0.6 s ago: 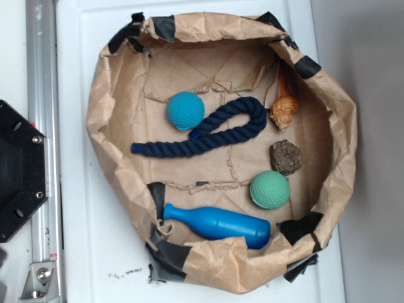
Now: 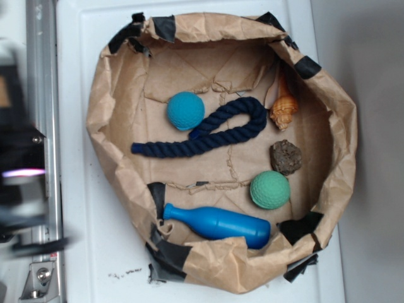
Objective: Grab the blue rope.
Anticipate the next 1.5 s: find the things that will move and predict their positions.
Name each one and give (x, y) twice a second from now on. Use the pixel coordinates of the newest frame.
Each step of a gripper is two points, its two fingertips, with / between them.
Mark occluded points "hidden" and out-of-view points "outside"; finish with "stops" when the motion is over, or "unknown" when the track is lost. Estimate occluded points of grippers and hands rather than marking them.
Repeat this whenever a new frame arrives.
black robot gripper: outside (211, 117)/(268, 107) (222, 115)/(275, 109) (235, 121)/(260, 118)

